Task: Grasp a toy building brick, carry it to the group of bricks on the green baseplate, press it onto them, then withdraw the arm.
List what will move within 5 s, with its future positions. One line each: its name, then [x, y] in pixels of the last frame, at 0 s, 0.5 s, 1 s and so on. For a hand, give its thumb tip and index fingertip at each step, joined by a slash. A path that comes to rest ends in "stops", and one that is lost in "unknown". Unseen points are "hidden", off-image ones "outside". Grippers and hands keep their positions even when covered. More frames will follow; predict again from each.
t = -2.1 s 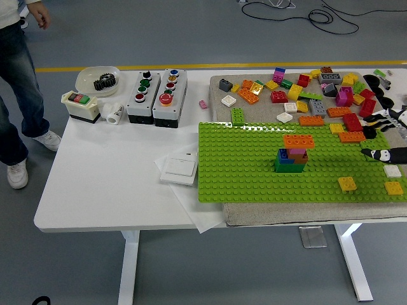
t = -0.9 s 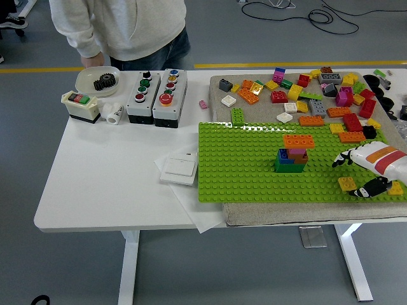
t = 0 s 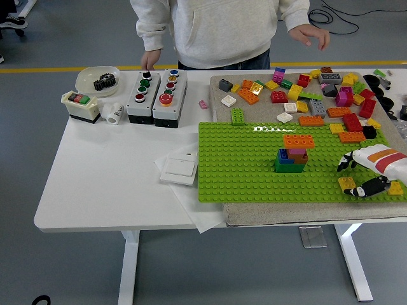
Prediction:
yellow square brick: [347, 184] [347, 184] [347, 184] [347, 184] [347, 184] [345, 181] [343, 169] [340, 151] [328, 131] [308, 136] [306, 135]
magenta square brick: [279, 77] [279, 77] [279, 77] [278, 77] [273, 64] [252, 33] [237, 20] [235, 19] [242, 27] [253, 36] [254, 45]
blue square brick: [280, 72] [280, 72] [280, 72] hidden [276, 59] [259, 31] [244, 19] [242, 19] [249, 26] [259, 37] [269, 46]
five-fingered robot hand: [344, 191]/[338, 171] [348, 193]/[342, 173] [347, 194]/[343, 177] [345, 193]/[345, 177] [344, 191]/[346, 177] [341, 188]/[347, 176] [339, 176]/[344, 163] [337, 159]/[342, 144] [325, 140]/[329, 124] [307, 144]/[309, 128] [304, 144]/[306, 129]
human hand on the left: [154, 63]/[150, 70] [195, 71]/[172, 74] [190, 76]/[164, 74] [190, 76]/[165, 73] [188, 73]/[167, 73] [209, 38]/[202, 52] [232, 11]/[236, 31] [231, 15]/[238, 29] [240, 21]/[245, 37] [254, 29]/[254, 46] [260, 37]/[253, 52]
human hand on the right: [309, 44]/[321, 49] [279, 67]/[293, 83] [270, 78]/[279, 90] [269, 76]/[282, 83] [267, 60]/[279, 66] [252, 25]/[255, 41] [243, 11]/[240, 29] [245, 11]/[240, 29] [252, 18]/[248, 35] [265, 31]/[257, 46] [272, 40]/[264, 55]

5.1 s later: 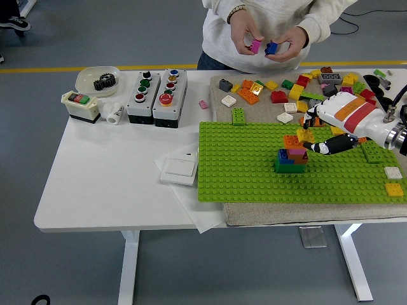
blue square brick: [271, 48] [263, 48] [263, 48] [263, 51] [264, 51] [264, 52] [263, 55] [264, 55] [264, 54] [262, 49] [258, 48]
five-fingered robot hand: [303, 144]/[305, 129] [297, 144]/[298, 129] [299, 146]/[301, 131] [300, 147]/[301, 132] [300, 147]/[301, 132] [301, 147]/[301, 131] [300, 146]/[300, 130] [300, 148]/[298, 130] [301, 147]/[297, 128] [301, 149]/[299, 126] [302, 156]/[300, 131]
human hand on the left: [261, 39]/[253, 53] [260, 41]/[255, 56] [261, 40]/[255, 56] [258, 42]/[256, 57] [258, 43]/[256, 57] [259, 43]/[255, 57] [258, 45]/[253, 60] [257, 46]/[254, 61] [257, 45]/[254, 59] [258, 37]/[254, 54] [260, 33]/[253, 55]
human hand on the right: [274, 41]/[266, 57] [265, 40]/[258, 55] [264, 40]/[259, 55] [265, 43]/[259, 58] [265, 43]/[259, 58] [265, 43]/[259, 58] [263, 46]/[259, 61] [264, 47]/[259, 61] [264, 46]/[259, 60] [265, 42]/[257, 57] [264, 39]/[254, 58]

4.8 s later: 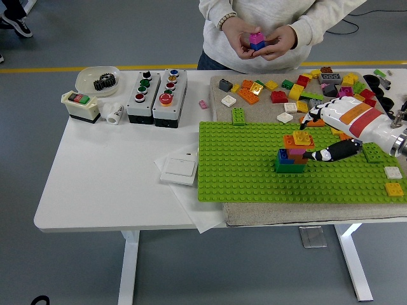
magenta square brick: [256, 38] [257, 46] [254, 49] [248, 62] [249, 64] [249, 64] [249, 64] [248, 64] [259, 67] [268, 78] [279, 85]
blue square brick: [258, 45] [258, 53] [254, 57] [247, 69] [247, 69] [247, 69] [248, 69] [249, 69] [259, 74] [264, 84] [272, 86]
five-fingered robot hand: [303, 156]/[301, 130] [300, 157]/[300, 133] [300, 159]/[300, 136] [299, 161]/[298, 137] [298, 162]/[296, 137] [298, 164]/[295, 139] [299, 165]/[295, 139] [302, 163]/[299, 138] [304, 160]/[302, 136] [305, 162]/[303, 137] [305, 164]/[303, 139]
human hand on the left: [259, 29]/[253, 52] [261, 39]/[254, 59] [259, 43]/[252, 65] [253, 58]/[246, 76] [253, 59]/[247, 76] [253, 59]/[247, 76] [253, 59]/[247, 76] [251, 60]/[246, 76] [260, 63]/[256, 80] [266, 64]/[259, 83] [185, 37]/[176, 50]
human hand on the right: [265, 39]/[254, 55] [263, 39]/[254, 62] [280, 52]/[272, 70] [266, 111]/[272, 126] [267, 111]/[272, 127] [267, 111]/[272, 127] [268, 111]/[272, 128] [267, 111]/[272, 127] [271, 104]/[277, 122] [290, 73]/[296, 83] [260, 50]/[265, 52]

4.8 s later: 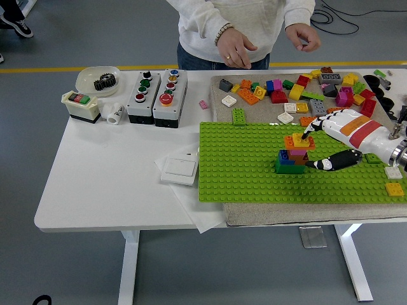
five-fingered robot hand: [305, 164]/[303, 139] [305, 164]/[303, 139] [305, 159]/[303, 134] [304, 140]/[304, 116] [305, 116]/[305, 93] [329, 65]/[320, 52] [398, 7]/[357, 13] [405, 7]/[358, 18] [403, 18]/[354, 34] [404, 31]/[375, 43] [406, 38]/[402, 46]
human hand on the left: [256, 49]/[249, 68] [78, 18]/[68, 22] outside outside outside outside outside outside outside outside outside
human hand on the right: [300, 49]/[304, 50] [200, 52]/[206, 55] [83, 38]/[90, 40] outside outside outside outside outside outside outside outside

